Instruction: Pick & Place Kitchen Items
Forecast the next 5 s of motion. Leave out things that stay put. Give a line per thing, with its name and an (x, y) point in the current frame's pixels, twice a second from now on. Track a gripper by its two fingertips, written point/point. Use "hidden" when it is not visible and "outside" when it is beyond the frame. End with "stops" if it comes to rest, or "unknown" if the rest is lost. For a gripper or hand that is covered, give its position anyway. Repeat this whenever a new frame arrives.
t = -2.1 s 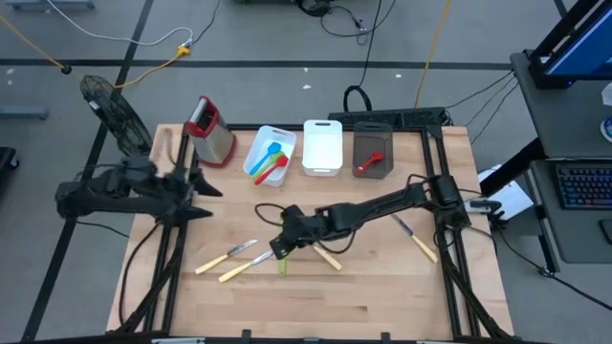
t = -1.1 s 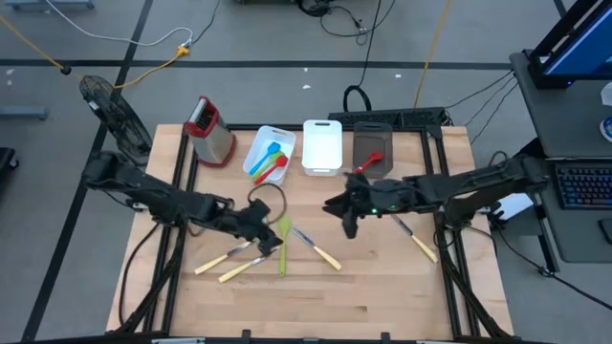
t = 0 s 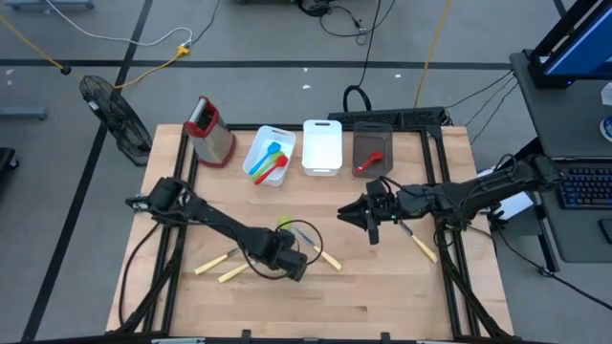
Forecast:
green plastic spoon: (283, 246) (285, 246) (286, 246) (287, 244) (288, 241) (290, 236) (305, 217) (319, 205) (329, 202) (332, 195) (333, 191)
robot's left gripper: (274, 259)/(292, 269) (275, 260)/(291, 268) (279, 260)/(281, 261) (280, 258)/(281, 259) (277, 256)/(278, 257) (278, 250)/(280, 251) (296, 233)/(297, 234) (322, 231)/(323, 232) (325, 221)/(326, 222) (328, 216)/(329, 217) (328, 211)/(330, 212)
robot's right gripper: (338, 216)/(338, 212) (338, 216)/(338, 212) (338, 215)/(338, 211) (338, 215)/(338, 211) (338, 215)/(338, 211) (338, 215)/(338, 211) (340, 220)/(340, 216) (341, 212)/(339, 207) (338, 205)/(335, 196) (324, 203)/(322, 193) (323, 195)/(323, 193)

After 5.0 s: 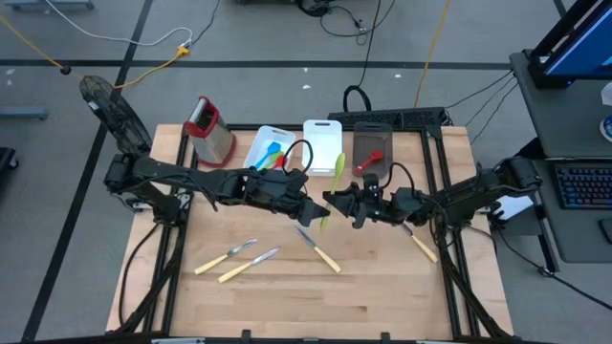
green plastic spoon: (333, 191) (336, 189) (356, 171) (369, 156) (371, 155) (366, 157) (357, 161) stops
robot's left gripper: (328, 211)/(330, 212) (325, 209)/(328, 214) (315, 208)/(318, 217) (309, 199)/(313, 208) (307, 196)/(311, 206) (303, 189)/(307, 199) (302, 187)/(307, 197) (300, 193)/(303, 204) (302, 199)/(305, 209) (301, 208)/(304, 219) (302, 202)/(305, 213)
robot's right gripper: (323, 195)/(323, 193) (324, 195)/(325, 195) (350, 174)/(351, 174) (362, 160)/(364, 161) (362, 161)/(363, 163) (366, 153)/(368, 156) (366, 148)/(371, 156) (365, 152)/(368, 155) (363, 196)/(364, 195) (417, 233)/(417, 232) (421, 246)/(424, 244)

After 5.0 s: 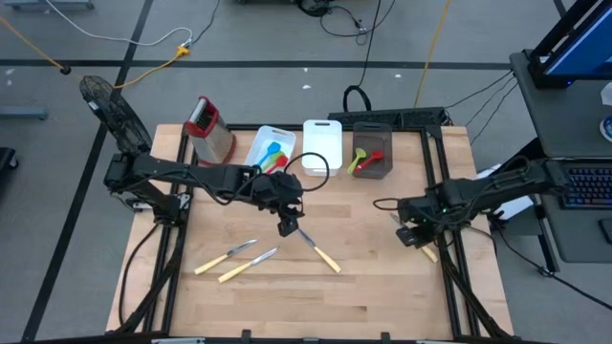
knife with cream handle: (414, 238) (414, 238) (414, 238) (414, 238) (383, 237) (381, 230) (379, 223) stops
robot's left gripper: (302, 202)/(305, 213) (302, 195)/(306, 205) (302, 190)/(306, 201) (302, 190)/(306, 201) (302, 188)/(305, 199) (302, 189)/(305, 200) (305, 191)/(307, 202) (293, 189)/(294, 201) (259, 188)/(258, 199) (248, 188)/(247, 198) (248, 186)/(248, 196)
robot's right gripper: (421, 246)/(424, 244) (410, 241)/(419, 241) (411, 232)/(416, 233) (413, 231)/(416, 232) (384, 229)/(385, 229) (367, 216)/(368, 216) (353, 194)/(354, 194) (349, 203)/(350, 202) (342, 203)/(345, 198) (349, 213)/(352, 205) (389, 230)/(397, 224)

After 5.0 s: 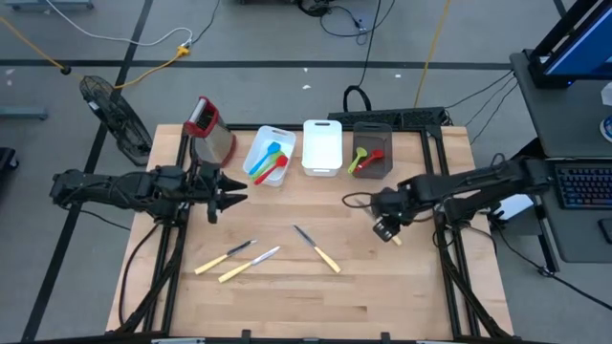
knife with cream handle: (379, 223) (379, 223) (380, 222) (380, 222) (379, 222) (359, 221) (343, 213) (344, 203) (338, 191) (329, 169) (334, 143)
robot's right gripper: (388, 230)/(396, 223) (384, 232)/(392, 225) (388, 235)/(396, 229) (395, 240)/(402, 237) (393, 240)/(396, 238) (370, 238)/(373, 237) (334, 230)/(334, 230) (345, 223)/(342, 222) (338, 218)/(336, 218) (324, 188)/(324, 191) (329, 146)/(330, 150)

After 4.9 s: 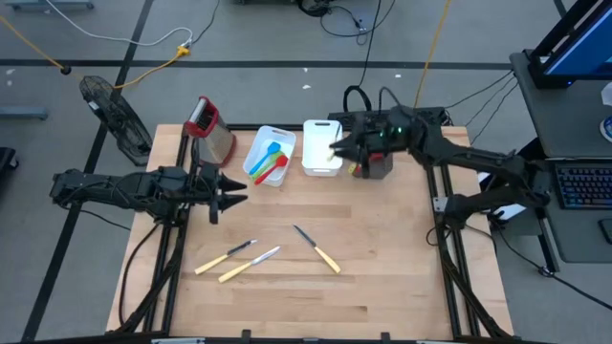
knife with cream handle: (335, 142) (328, 143) (321, 143) (316, 140) (315, 139) (314, 149) (320, 150) stops
robot's left gripper: (248, 187)/(248, 197) (246, 180)/(248, 189) (246, 180)/(248, 189) (246, 180)/(248, 189) (246, 180)/(248, 189) (246, 180)/(248, 189) (246, 180)/(248, 189) (247, 182)/(248, 191) (247, 185)/(248, 191) (251, 191)/(253, 199) (247, 202)/(251, 211)
robot's right gripper: (329, 150)/(329, 154) (314, 151)/(315, 155) (313, 149)/(315, 153) (316, 142)/(317, 146) (317, 137)/(318, 144) (317, 142)/(318, 147) (312, 134)/(313, 138) (307, 153)/(307, 154) (320, 167)/(319, 166) (344, 177)/(344, 175) (366, 182)/(366, 179)

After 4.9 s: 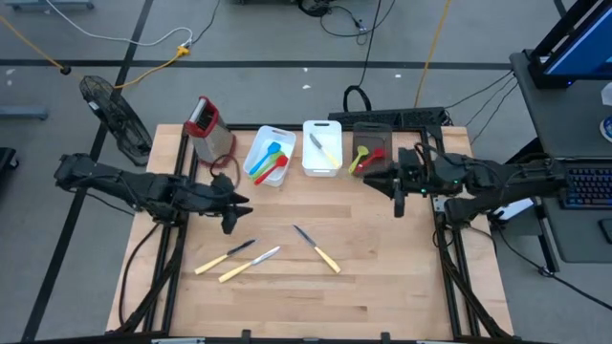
knife with cream handle: (226, 257) (226, 257) (226, 257) (226, 257) (226, 257) (226, 257) (226, 257) (226, 256) (233, 248) (259, 230) (287, 209)
robot's left gripper: (251, 201)/(254, 209) (236, 224)/(240, 234) (202, 239)/(207, 248) (206, 248)/(213, 257) (205, 256)/(212, 264) (197, 265)/(203, 275) (196, 269)/(201, 277) (201, 272)/(202, 275) (215, 263)/(216, 266) (245, 262)/(246, 264) (280, 240)/(281, 241)
robot's right gripper: (363, 180)/(363, 177) (371, 191)/(371, 188) (377, 195)/(377, 193) stops

